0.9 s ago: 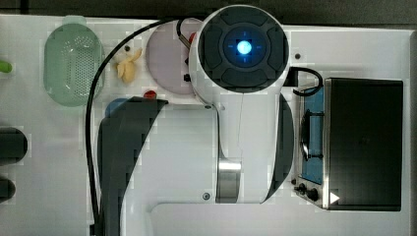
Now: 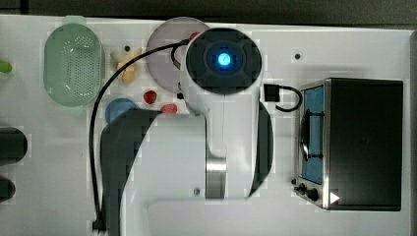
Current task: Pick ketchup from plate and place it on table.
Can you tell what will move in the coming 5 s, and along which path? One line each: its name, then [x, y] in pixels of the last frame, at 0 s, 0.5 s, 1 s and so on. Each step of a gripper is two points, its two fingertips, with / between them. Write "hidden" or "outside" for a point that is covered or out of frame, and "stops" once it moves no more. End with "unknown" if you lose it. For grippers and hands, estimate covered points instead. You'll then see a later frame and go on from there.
red ketchup bottle: [199, 52] hidden hidden hidden hidden hidden hidden hidden hidden hidden [221, 116]
gripper: [226, 126]/[196, 97] [221, 112]/[195, 88] [221, 96]/[194, 79] [215, 83]/[187, 76] [217, 73]/[190, 70] [214, 65]/[188, 63] [210, 59]/[191, 57] [208, 60]/[189, 59] [217, 70]/[193, 67] [238, 97]/[211, 91] [237, 134]/[216, 128]

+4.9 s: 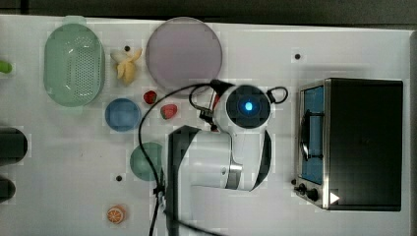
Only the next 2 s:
red ketchup bottle: [222, 113] [217, 122] [212, 130] stops
gripper: [236, 126]/[214, 120] [231, 147]/[212, 141] [230, 139]/[205, 131] [233, 126]/[205, 112] [237, 124]/[207, 96]

